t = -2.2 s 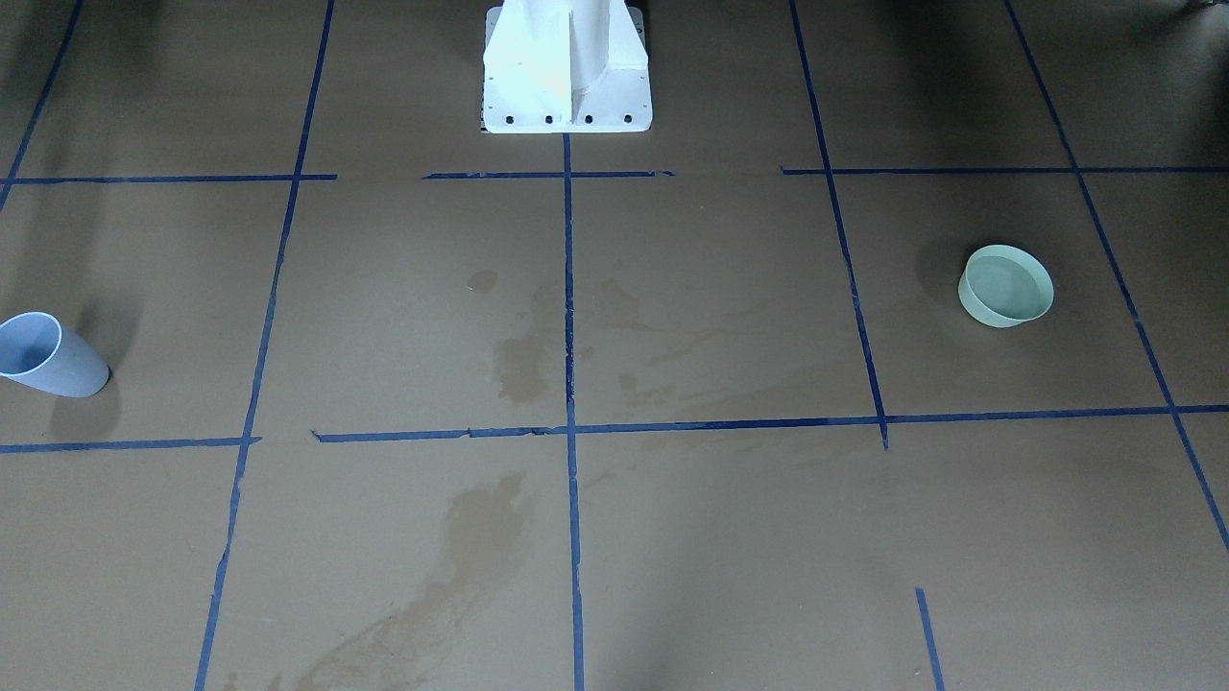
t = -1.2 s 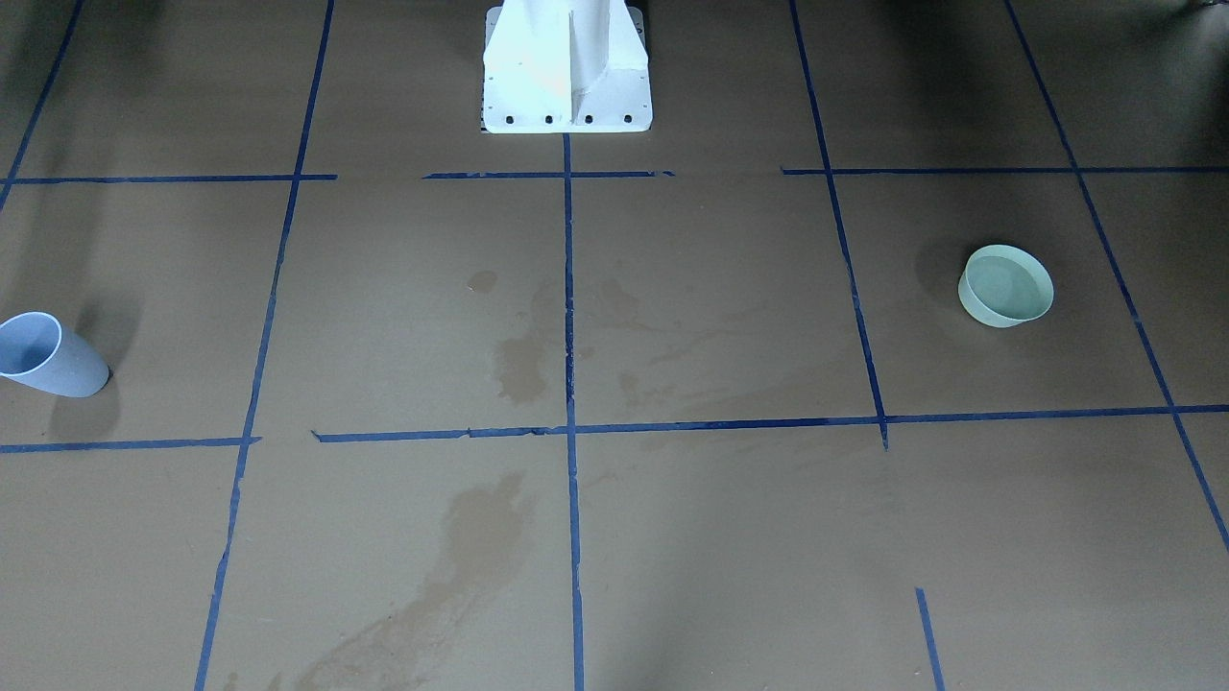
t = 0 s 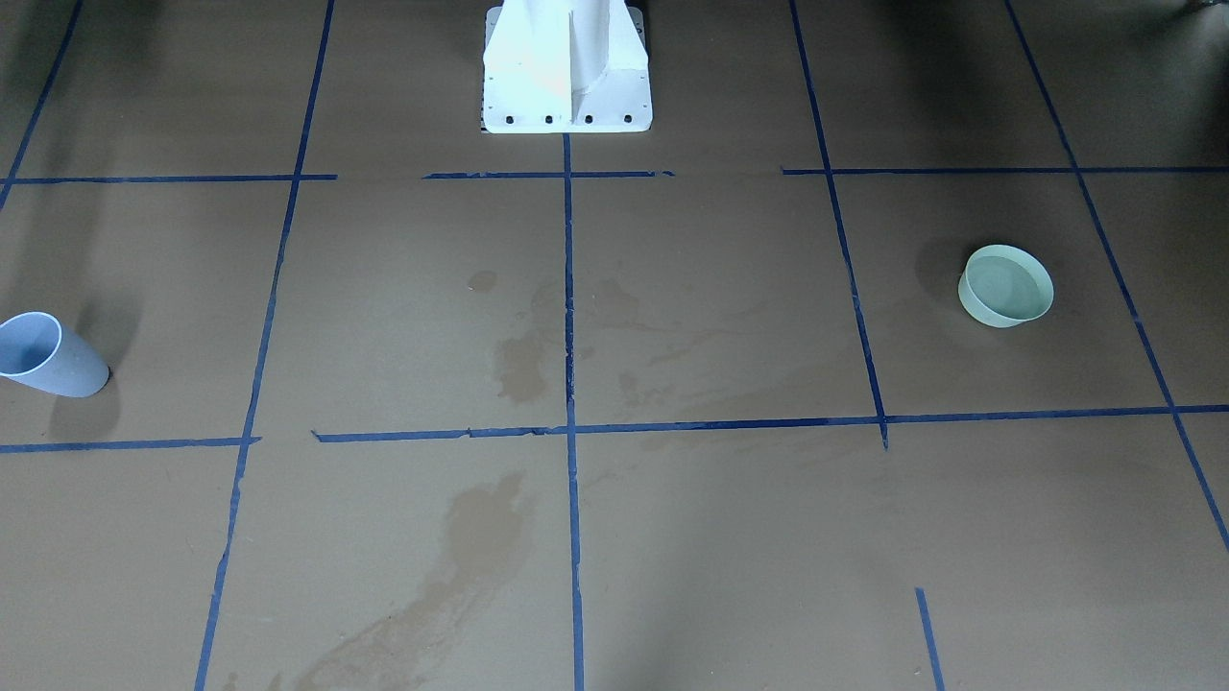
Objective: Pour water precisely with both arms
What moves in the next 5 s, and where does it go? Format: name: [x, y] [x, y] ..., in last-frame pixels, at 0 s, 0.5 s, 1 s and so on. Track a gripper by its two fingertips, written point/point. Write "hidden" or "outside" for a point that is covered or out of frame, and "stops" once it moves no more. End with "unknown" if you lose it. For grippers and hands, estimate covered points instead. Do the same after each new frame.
pale green bowl: [1006, 286] [1006, 286] [1006, 286] [1006, 286] [1006, 286] [1006, 286] [1006, 286] [1003, 287] [997, 288] [991, 290] [925, 289]
robot's left gripper: outside outside/[1214, 164] [1214, 222]/[1149, 214] [1120, 244]/[1060, 238] [1103, 264]/[1046, 260] [1095, 283]/[1040, 281] [1081, 285]/[1034, 285] [1065, 288]/[1027, 287] [1041, 290]/[1037, 290] [1020, 291]/[1019, 291] [971, 295]/[969, 295]

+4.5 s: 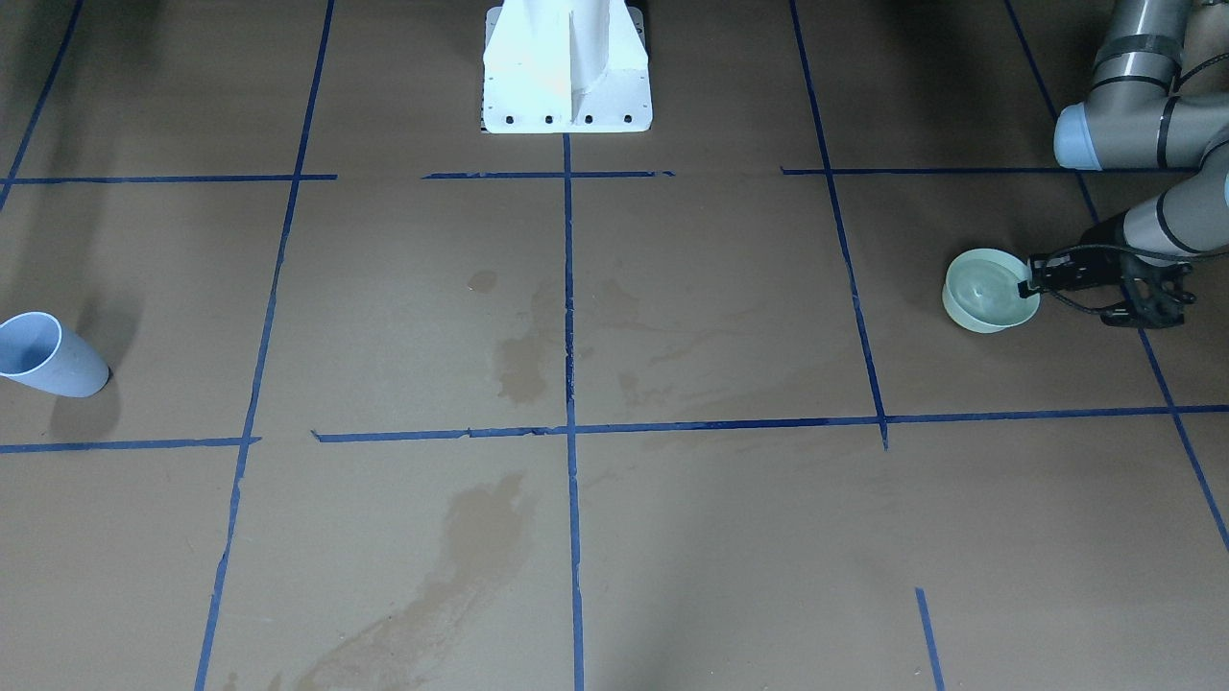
pale green bowl: [991, 290] [919, 288] [797, 279] [674, 274] [594, 276] [586, 283] [577, 289] stops
robot's left gripper: [1018, 291]/[1016, 291] [966, 295]/[964, 295] [837, 284]/[836, 283] [695, 270]/[693, 269] [626, 277]/[624, 277] [611, 284]/[609, 283] [609, 292]/[607, 292] [611, 294]/[608, 294] [624, 295]/[595, 292] [643, 282]/[583, 274] [676, 267]/[614, 256]
robot's right gripper: outside outside outside outside outside outside outside outside outside outside [4, 212]/outside

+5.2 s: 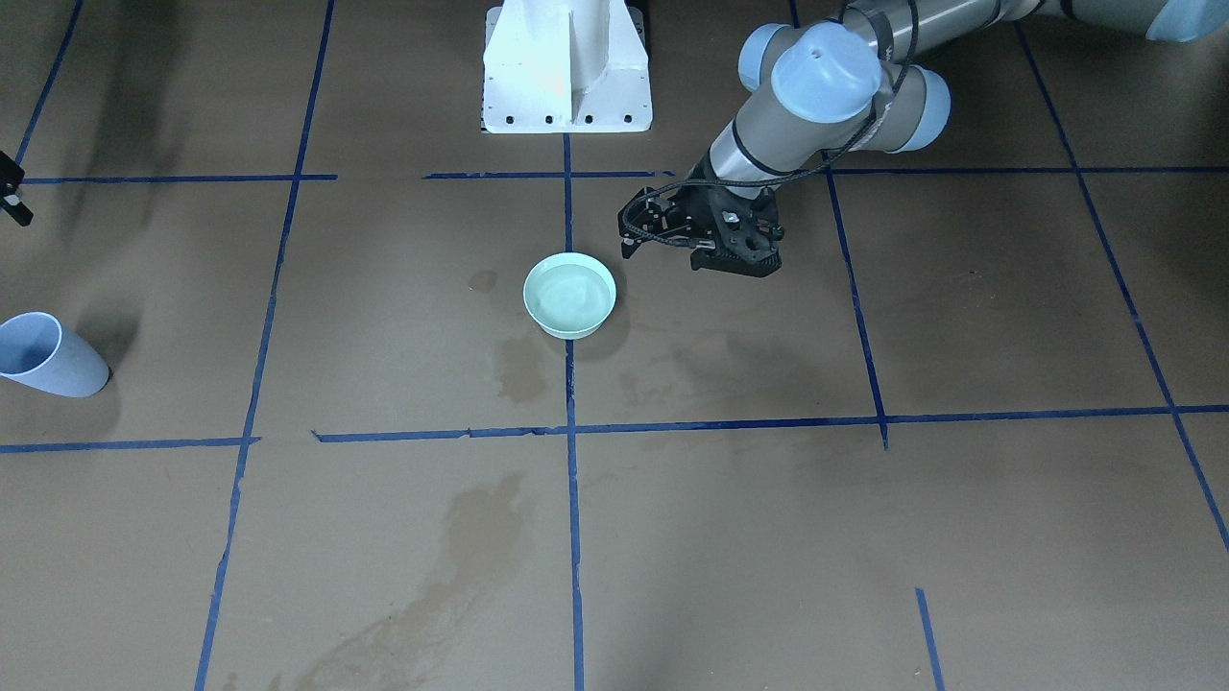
robot's left gripper: [690, 262]/[628, 251] [718, 259]/[655, 248] [732, 257]/[669, 246] [744, 254]/[682, 243] [760, 246]/[698, 235] [772, 240]/[711, 229] [773, 239]/[712, 228] [774, 239]/[712, 227] [775, 237]/[713, 225] [777, 227]/[714, 216] [777, 224]/[714, 213]
robot's right gripper: [30, 220]/outside [64, 238]/outside [85, 263]/[8, 268] [90, 280]/[13, 281] [97, 300]/[21, 301] [101, 319]/[25, 319] [108, 327]/[32, 327] [103, 332]/[28, 331] [94, 342]/[18, 340] [93, 354]/[17, 352] [93, 360]/[16, 357]

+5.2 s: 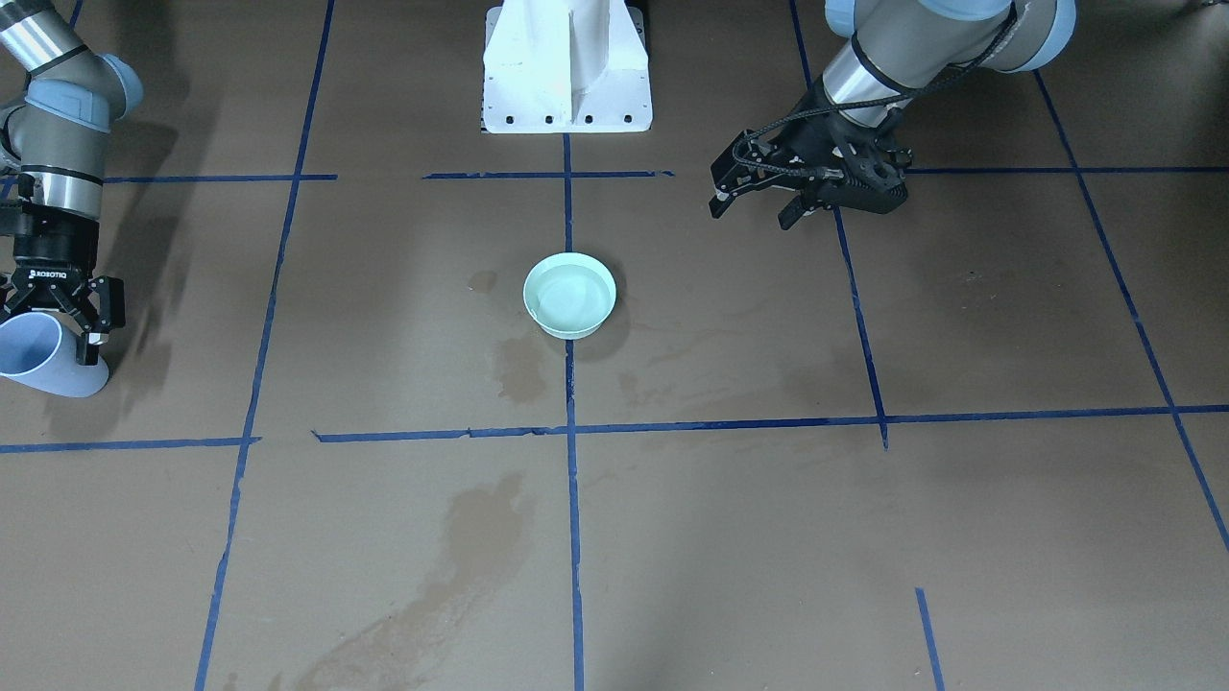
light blue cup: [50, 355] [56, 362] [61, 368] [128, 346] [195, 323] [282, 296] [399, 269] [472, 261] [491, 258] stops
robot's right gripper: [92, 361]/[14, 358] [94, 366]/[22, 364] [102, 378]/[35, 377] [143, 384]/[67, 387] [229, 344]/[154, 352] [327, 300]/[257, 309] [442, 271]/[377, 277] [509, 267]/[449, 267] [528, 265]/[478, 261] [525, 266]/[485, 258] [521, 263]/[494, 251]

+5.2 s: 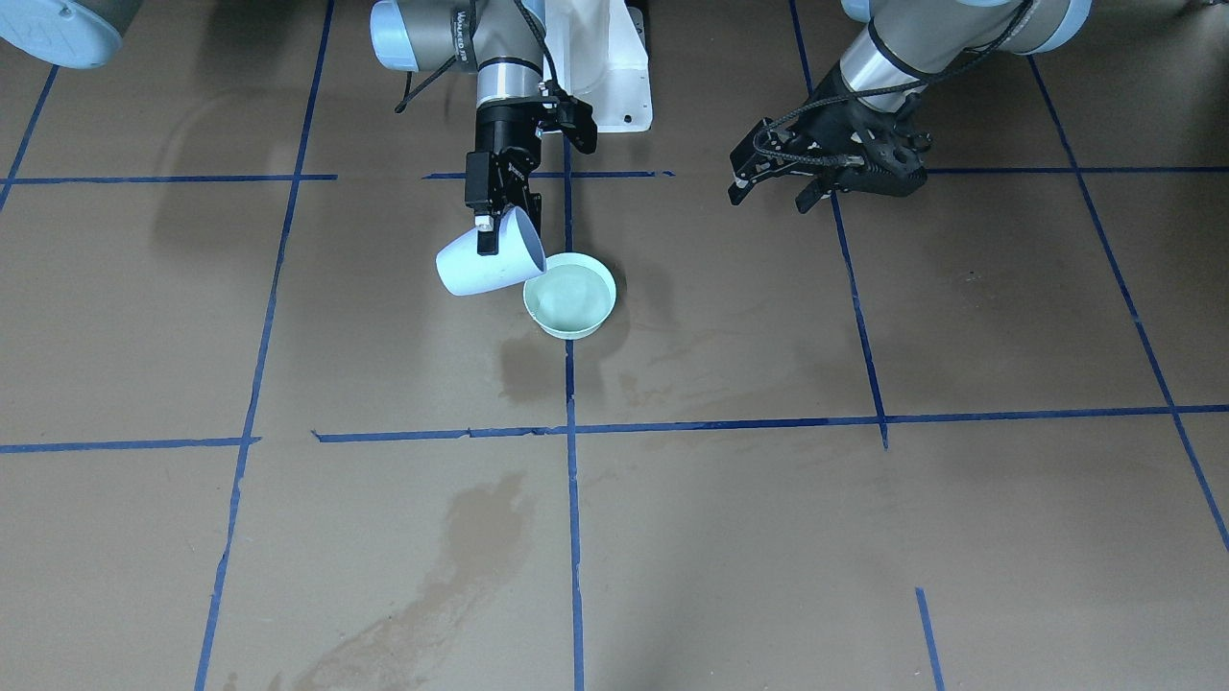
light blue cup: [494, 253] [491, 252] [488, 251] [495, 246] [497, 239] [494, 236] [488, 236] [454, 240] [360, 255] [230, 276] [125, 294]
robot's left gripper: [795, 207]/[733, 200] [795, 206]/[734, 198] [795, 206]/[734, 198] [795, 206]/[734, 198] [794, 205]/[733, 197] [793, 206]/[732, 198] [774, 209]/[713, 203] [751, 224]/[689, 219] [741, 225]/[679, 221] [730, 226]/[668, 222] [727, 226]/[665, 222]
robot's right gripper: [519, 263]/[496, 250] [510, 264]/[498, 250] [505, 263]/[506, 249] [506, 259]/[518, 245] [502, 255]/[525, 241] [511, 246]/[513, 228] [519, 249]/[481, 238] [510, 249]/[447, 246] [401, 268]/[331, 264] [258, 285]/[188, 279] [153, 311]/[88, 306]

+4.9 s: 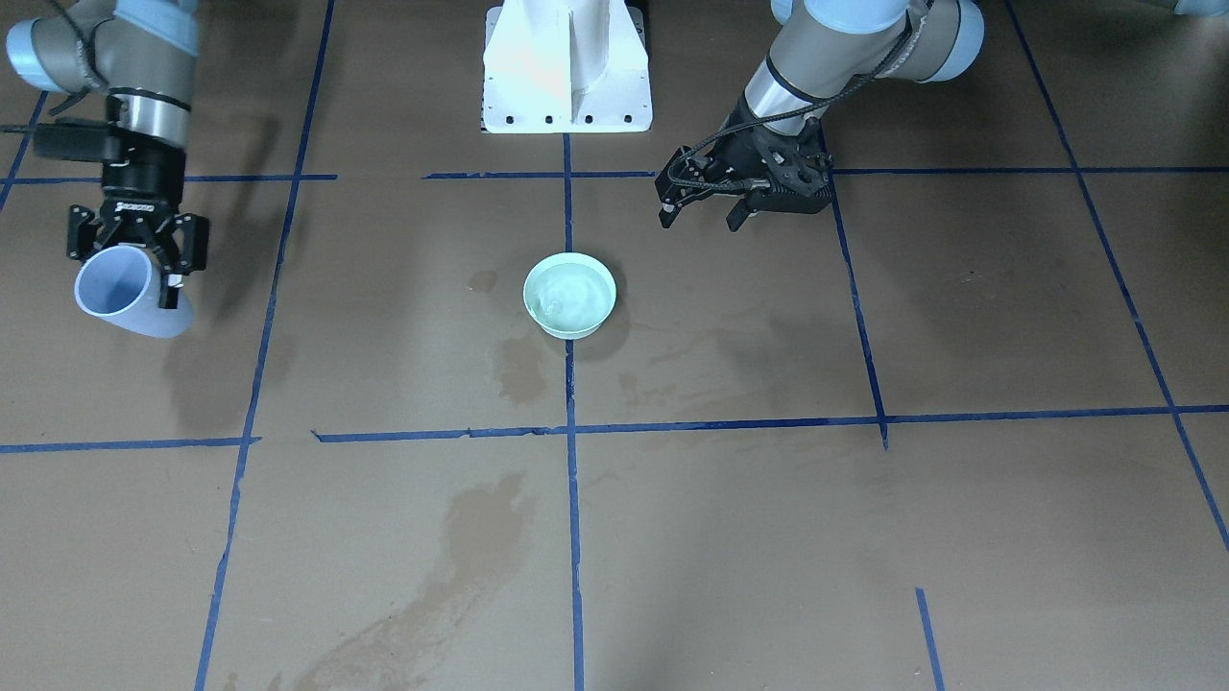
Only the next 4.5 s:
light blue cup: [132, 292] [105, 302] [77, 312] [49, 322] stops
robot's right gripper: [176, 306]/[110, 301] [101, 326]/[34, 319] [84, 331]/[19, 325] [83, 336]/[18, 330] [92, 339]/[28, 333] [95, 339]/[31, 333] [102, 335]/[28, 329] [91, 320]/[14, 315] [66, 311]/outside [38, 318]/outside

